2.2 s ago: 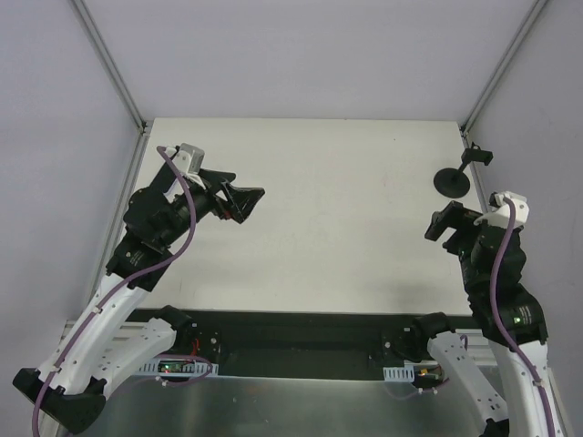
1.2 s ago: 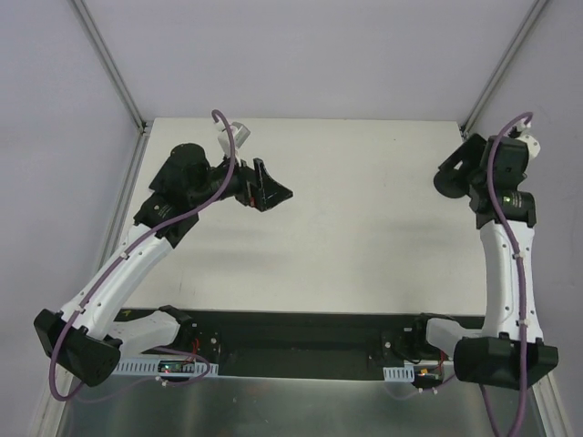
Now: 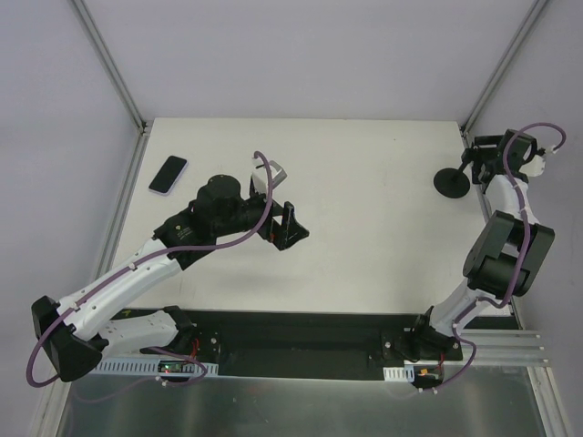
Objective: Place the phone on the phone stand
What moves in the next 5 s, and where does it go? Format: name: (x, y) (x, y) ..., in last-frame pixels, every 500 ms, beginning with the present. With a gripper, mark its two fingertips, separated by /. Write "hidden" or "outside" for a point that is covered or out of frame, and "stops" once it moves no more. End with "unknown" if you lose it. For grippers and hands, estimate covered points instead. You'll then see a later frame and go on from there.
black phone stand: (459, 174) (444, 181) (411, 195) (346, 220) (342, 221) stops
robot's left gripper: (287, 211)/(309, 232) (289, 213)/(310, 233) (286, 212)/(309, 232) (288, 214)/(311, 234) (298, 223)/(318, 242) (325, 223)/(349, 237) (336, 210)/(357, 219) (336, 211)/(348, 218) (324, 202)/(336, 207) (293, 200)/(318, 212) (177, 164)/(199, 144)
robot's right gripper: (477, 141)/(476, 166) (470, 146)/(469, 157) (416, 167)/(418, 178) (349, 199)/(352, 208) (339, 190)/(354, 211) (366, 220)/(395, 226) (367, 229)/(398, 230) (369, 226)/(400, 227) (368, 225)/(400, 225) (369, 222)/(400, 221) (363, 226)/(393, 224)

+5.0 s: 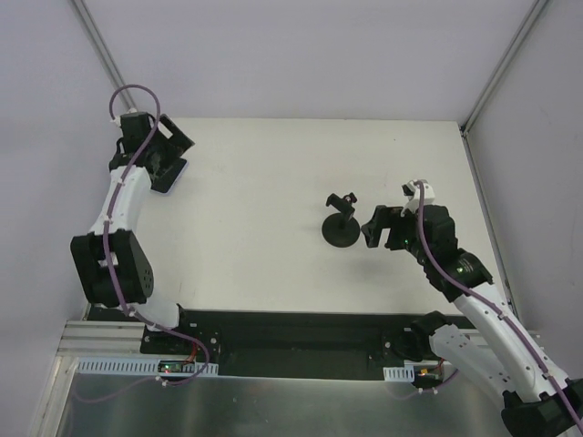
black phone in lilac case: (169, 175) (169, 175) (169, 175) (169, 175) (171, 176) (177, 178) (181, 179) (189, 190) (200, 208) (204, 212) (205, 210)
robot's left gripper: (172, 163)/(192, 142) (147, 157)/(159, 133) (145, 161)/(154, 135) (147, 168)/(157, 143) (154, 180)/(163, 155) (166, 186)/(188, 170) (171, 187)/(197, 176) (177, 187)/(195, 181) (190, 217)/(215, 208) (193, 212)/(217, 205) (201, 208)/(212, 205)

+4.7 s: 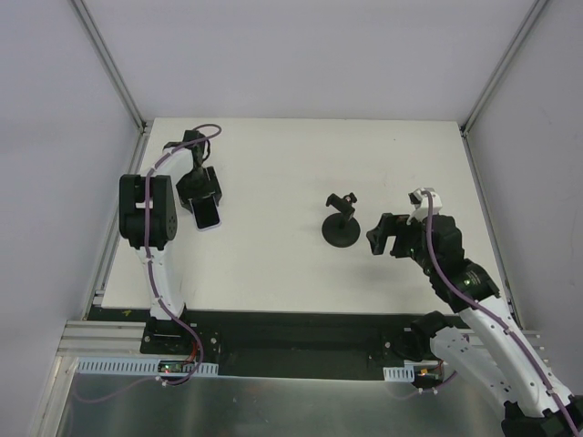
black phone in lilac case: (205, 210) (205, 210) (226, 203) (257, 185) (287, 180) (297, 182) (306, 185) (313, 192) (324, 193) (328, 195) (328, 195)
robot's left gripper: (195, 210)/(216, 204) (198, 209)/(216, 205) (202, 198)/(221, 192) (239, 170)/(258, 166) (278, 179)/(298, 177) (290, 182)/(310, 180) (298, 185)/(318, 183) (305, 184)/(330, 185) (319, 182)/(340, 184) (321, 174)/(344, 178) (323, 175)/(344, 178)
robot's right gripper: (369, 233)/(399, 231) (375, 229)/(406, 229) (372, 222)/(404, 219) (331, 214)/(360, 200) (295, 215)/(325, 202) (299, 205)/(319, 198) (308, 205)/(309, 205) (314, 214)/(316, 213) (326, 213)/(328, 212) (329, 216)/(331, 214) (330, 217)/(332, 216)

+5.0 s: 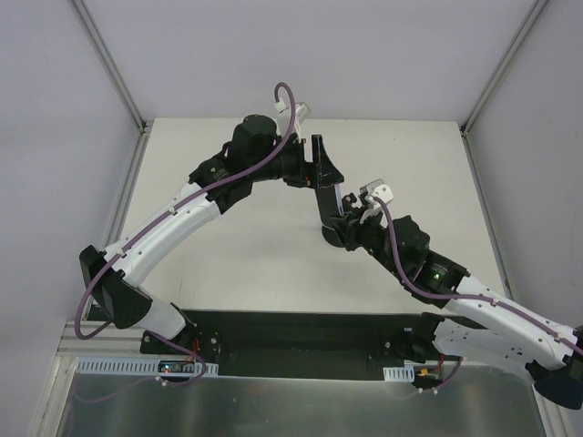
black phone in lilac case: (328, 195) (328, 195) (328, 195) (323, 196) (296, 185) (295, 190) (313, 201) (336, 203) (343, 205) (344, 205) (339, 206)
robot's left gripper: (323, 175)/(344, 178) (323, 175)/(345, 179) (324, 175)/(345, 180) (322, 177)/(343, 184) (278, 158)/(303, 165) (281, 167)/(306, 172) (299, 174)/(322, 175) (302, 168)/(322, 172) (328, 179)/(330, 191) (354, 183)/(353, 188) (357, 184)/(357, 185)
robot's right gripper: (330, 217)/(332, 216) (330, 217)/(332, 215) (330, 216)/(332, 215) (320, 226)/(348, 212) (342, 230)/(374, 219) (318, 238)/(344, 223) (308, 214)/(313, 210) (337, 218)/(339, 218) (337, 223)/(337, 221) (337, 224)/(337, 222) (338, 230)/(339, 218)

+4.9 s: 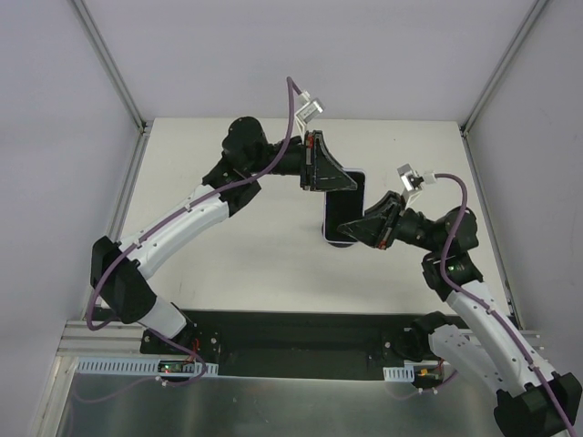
black phone in lilac case: (344, 207) (298, 197) (275, 205) (277, 208) (286, 214) (299, 213) (327, 214) (341, 224) (349, 228) (345, 227) (343, 226)
black phone stand: (342, 221) (342, 221) (342, 221) (342, 221) (342, 222) (336, 220) (327, 231) (326, 235) (321, 236) stops
robot's left gripper: (358, 184)/(358, 185) (301, 163)/(303, 164) (281, 182)/(283, 183) (283, 185)/(285, 186) (295, 192)/(297, 193) (309, 192)/(311, 193) (340, 194)/(341, 196) (354, 213)/(353, 215) (363, 217)/(362, 219) (357, 215)/(356, 217) (357, 212)/(356, 214)
robot's right gripper: (338, 225)/(338, 223) (349, 225)/(372, 221) (344, 210)/(377, 215) (349, 210)/(367, 213) (352, 209)/(360, 210) (354, 208)/(354, 208) (354, 215)/(354, 215) (348, 217)/(348, 217) (341, 216)/(342, 216) stops

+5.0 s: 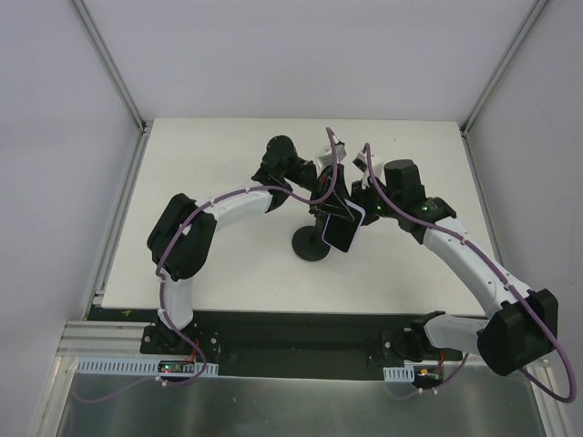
black phone in lilac case: (343, 226) (344, 225) (340, 223) (336, 221) (337, 220) (335, 202) (316, 193) (308, 206) (307, 213) (303, 214) (302, 216)
black phone stand: (319, 235) (319, 234) (316, 232) (317, 231) (330, 234) (326, 228) (310, 209) (305, 218) (303, 227) (301, 229) (301, 234)
robot's left gripper: (357, 212)/(356, 214) (358, 211)/(357, 212) (353, 208)/(352, 209) (345, 200)/(345, 202) (344, 197)/(346, 198) (343, 180)/(345, 182) (325, 175)/(327, 176) (322, 190)/(323, 193) (325, 200)/(325, 202) (321, 199)/(321, 201) (318, 199)/(318, 201)
robot's right gripper: (340, 214)/(341, 214) (340, 213)/(340, 213) (339, 212)/(339, 212) (340, 211)/(341, 210) (356, 217)/(356, 217) (332, 224)/(342, 224) (340, 224)/(367, 217) (322, 221)/(334, 209) (304, 218)/(311, 204) (306, 216)/(309, 212) (303, 218)/(308, 215)

